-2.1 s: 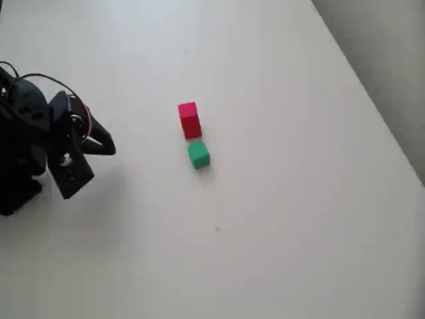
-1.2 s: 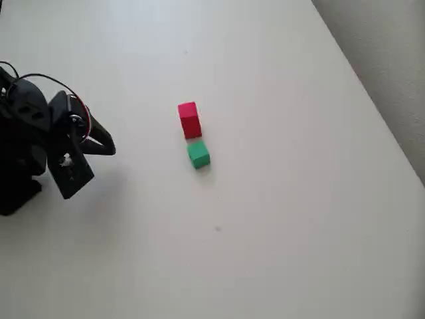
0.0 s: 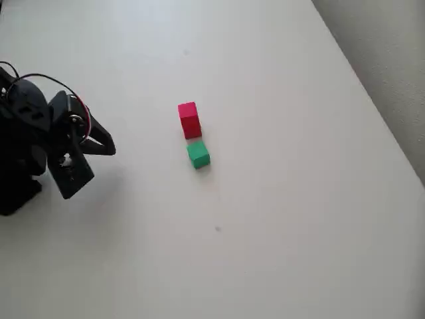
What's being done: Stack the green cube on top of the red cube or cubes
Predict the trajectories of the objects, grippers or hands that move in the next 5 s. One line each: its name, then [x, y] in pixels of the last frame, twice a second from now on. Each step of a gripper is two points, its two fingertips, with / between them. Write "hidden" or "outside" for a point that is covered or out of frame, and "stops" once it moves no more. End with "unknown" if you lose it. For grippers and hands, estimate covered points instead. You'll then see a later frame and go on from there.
green cube: [199, 155] [199, 155] [199, 155] [199, 155] [199, 155] hidden hidden hidden hidden hidden [187, 102]
black robot gripper: [115, 151]/[114, 154] [135, 134]/[122, 151] [170, 125]/[142, 147] [207, 137]/[178, 156] [212, 148]/[187, 159] [205, 125]/[183, 134] [196, 101]/[178, 108] [188, 92]/[170, 98] [190, 90]/[172, 96] [194, 96]/[176, 101] [197, 99]/[178, 104]

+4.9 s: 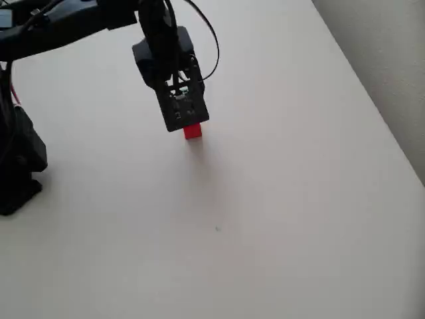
black robot gripper: [196, 99]/[178, 104] [208, 96]/[178, 104] [196, 56]/[161, 73] [131, 31]/[98, 38] [120, 37]/[92, 50] [122, 51]/[100, 75] [125, 69]/[108, 99] [126, 106]/[115, 123] [122, 133]/[117, 140] [118, 146]/[116, 148] [118, 151]/[116, 153]

